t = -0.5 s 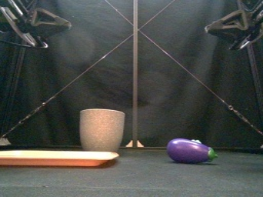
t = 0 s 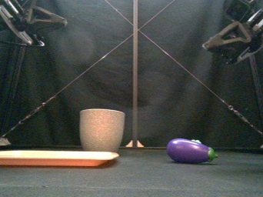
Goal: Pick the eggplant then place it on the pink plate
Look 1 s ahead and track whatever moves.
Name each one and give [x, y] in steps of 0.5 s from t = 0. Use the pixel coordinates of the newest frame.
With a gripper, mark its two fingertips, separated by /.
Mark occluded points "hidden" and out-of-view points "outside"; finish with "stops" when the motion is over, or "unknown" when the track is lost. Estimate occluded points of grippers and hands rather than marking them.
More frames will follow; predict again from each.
right gripper: [203, 45]/[204, 47] [199, 79]/[189, 100] [192, 125]/[185, 136]

